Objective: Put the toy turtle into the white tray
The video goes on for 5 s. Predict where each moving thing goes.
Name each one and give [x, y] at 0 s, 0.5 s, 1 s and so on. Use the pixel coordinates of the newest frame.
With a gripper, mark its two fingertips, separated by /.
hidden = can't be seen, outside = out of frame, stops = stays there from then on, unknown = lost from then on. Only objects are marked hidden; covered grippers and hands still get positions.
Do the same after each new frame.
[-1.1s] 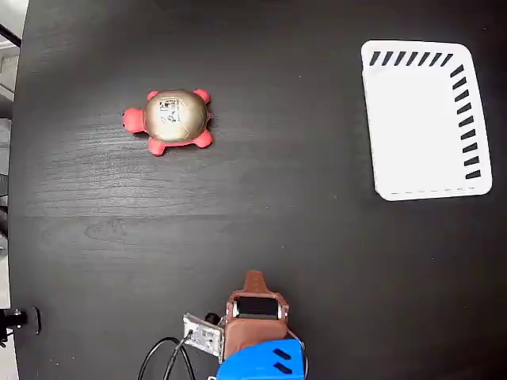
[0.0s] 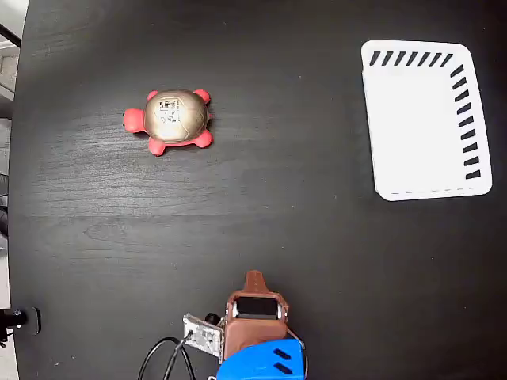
red toy turtle with gold shell: [171, 120] [171, 120] [171, 120] [171, 120] [171, 120] [171, 120] [171, 120] [172, 127] [177, 140] [206, 166] [312, 144]
brown robot gripper: [254, 272]/[254, 276] [236, 253]/[237, 261] [214, 222]/[217, 236] [182, 159]/[188, 187] [162, 104]/[174, 162] [156, 70]/[175, 157] [163, 81]/[180, 157] [168, 97]/[182, 160] [175, 116]/[186, 163] [206, 141]/[214, 190] [325, 118]/[316, 172]

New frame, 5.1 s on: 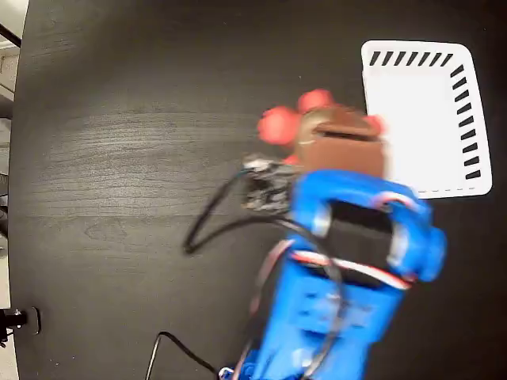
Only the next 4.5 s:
red toy turtle with gold shell: [327, 140] [399, 104] [417, 101] [419, 112] stops
brown robot gripper: [341, 114]/[330, 169] [422, 84]/[393, 131] [446, 79]/[411, 126] [453, 84]/[412, 136] [423, 96]/[387, 144] [362, 116]/[340, 149] [300, 135]/[293, 155] [270, 175]/[269, 187] [261, 229]/[261, 236] [254, 272]/[254, 276]

